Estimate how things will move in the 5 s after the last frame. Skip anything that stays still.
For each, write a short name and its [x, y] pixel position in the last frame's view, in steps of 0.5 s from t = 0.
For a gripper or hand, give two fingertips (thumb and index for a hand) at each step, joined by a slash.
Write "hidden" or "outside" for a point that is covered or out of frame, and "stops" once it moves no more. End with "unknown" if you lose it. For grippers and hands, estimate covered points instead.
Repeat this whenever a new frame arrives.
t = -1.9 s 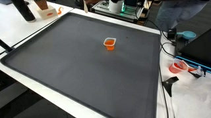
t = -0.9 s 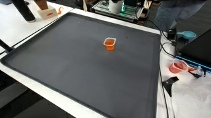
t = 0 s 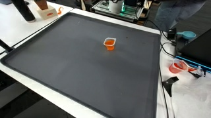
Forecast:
cream plastic spoon: [82, 3] [82, 3] [82, 3] [82, 3] [82, 3] [82, 3] [88, 7] [94, 12] [93, 19] [92, 27] [93, 30]
human hand on the right: outside [100, 0]/[98, 1] [179, 14]/[178, 16] outside outside outside outside outside outside outside outside
gripper: outside outside outside outside outside outside outside [90, 2]/[92, 1] [90, 14]/[92, 13] [87, 22]/[89, 21] [88, 25]/[89, 24]

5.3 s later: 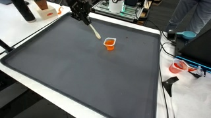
cream plastic spoon: [94, 30] [97, 30] [100, 29] [105, 27] [107, 27] [108, 28] [109, 28] [110, 27] [110, 22] [113, 25] [112, 30]
gripper: [89, 25]/[91, 24] [91, 24]/[92, 23] [94, 23]/[95, 22] [100, 20]/[102, 19] [104, 18]/[106, 18] [108, 19]/[110, 19] [108, 19]/[110, 19] [108, 18]/[111, 19] [111, 13]/[113, 14] [118, 15]/[120, 17] [117, 24]/[119, 26]

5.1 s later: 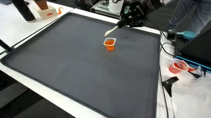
cream plastic spoon: [112, 30] [111, 30] [110, 32] [110, 33] [109, 34] [110, 33] [112, 30] [111, 27] [110, 22] [109, 17] [109, 15]
gripper: [117, 25]/[119, 27] [117, 26]/[118, 28] [117, 28]/[118, 30] [115, 29]/[117, 31] [114, 30]/[116, 32] [115, 29]/[117, 31] [116, 22]/[118, 24] [111, 17]/[114, 18] [108, 11]/[111, 11] [108, 5]/[110, 5] [107, 1]/[110, 2]

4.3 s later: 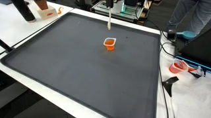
cream plastic spoon: [109, 18] [109, 16] [109, 14] [110, 13] [113, 17] [116, 21] [112, 28] [108, 32] [106, 35] [105, 37] [107, 38]
gripper: [108, 7]/[111, 8] [107, 3]/[110, 3] [107, 1]/[110, 1] [107, 1]/[110, 1] [112, 5]/[115, 4] [111, 13]/[113, 12] [107, 21]/[109, 20] [102, 26]/[104, 25] [101, 29]/[103, 29] [100, 31]/[102, 30] [102, 32]/[104, 32]

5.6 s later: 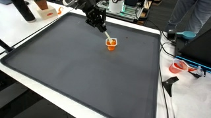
cream plastic spoon: [109, 38] [109, 37] [109, 39] [110, 38] [110, 37] [110, 35] [106, 30] [96, 21] [89, 12] [85, 17] [85, 22]
orange jelly piece: [113, 43] [114, 43] [114, 43] [115, 42] [115, 42] [116, 40] [112, 35] [103, 27] [96, 19] [91, 24] [91, 30]
gripper: [104, 32]/[105, 31] [103, 32]/[105, 31] [104, 34]/[105, 33] [104, 34]/[105, 33] [103, 33]/[104, 32] [103, 31]/[104, 30] [99, 27]/[100, 25] [88, 14]/[89, 12] [82, 7]/[83, 5] [77, 10]/[78, 8] [79, 15]/[80, 14]

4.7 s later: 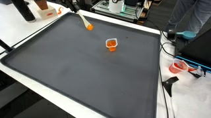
cream plastic spoon: [84, 20] [85, 25] [85, 29] [85, 29] [91, 26] [96, 23] [102, 20] [101, 20] [100, 20] [97, 21] [99, 23]
orange jelly piece: [90, 27] [91, 32] [96, 46] stops
gripper: [78, 13]/[79, 11] [80, 18]/[81, 17] [80, 22]/[81, 21] [80, 22]/[82, 22] [84, 20]/[86, 20] [93, 13]/[95, 13] [99, 10]/[101, 10] [98, 10]/[101, 10] [97, 9]/[100, 10] [98, 11]/[100, 12] [101, 13]/[103, 15]

